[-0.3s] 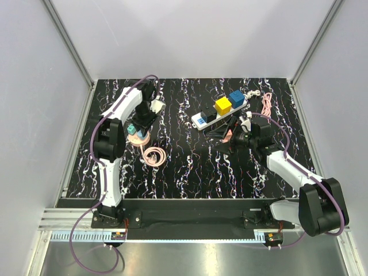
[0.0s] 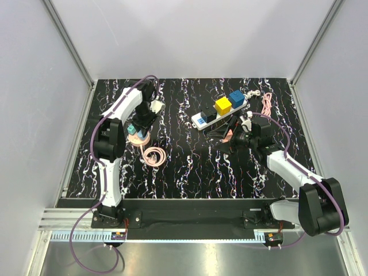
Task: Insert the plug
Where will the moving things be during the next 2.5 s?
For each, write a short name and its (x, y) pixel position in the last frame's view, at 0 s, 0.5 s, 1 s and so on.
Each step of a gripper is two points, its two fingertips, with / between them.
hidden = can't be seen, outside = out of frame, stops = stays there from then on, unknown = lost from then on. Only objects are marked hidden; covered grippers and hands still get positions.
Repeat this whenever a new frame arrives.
robot's left gripper: (140, 134)/(144, 136) (140, 134)/(144, 137) (141, 135)/(145, 137) (137, 129)/(150, 136) (142, 109)/(160, 118) (145, 122)/(162, 133)
robot's right gripper: (208, 134)/(214, 146) (209, 133)/(215, 146) (210, 133)/(216, 145) (211, 133)/(217, 145) (216, 128)/(226, 139) (230, 119)/(243, 128)

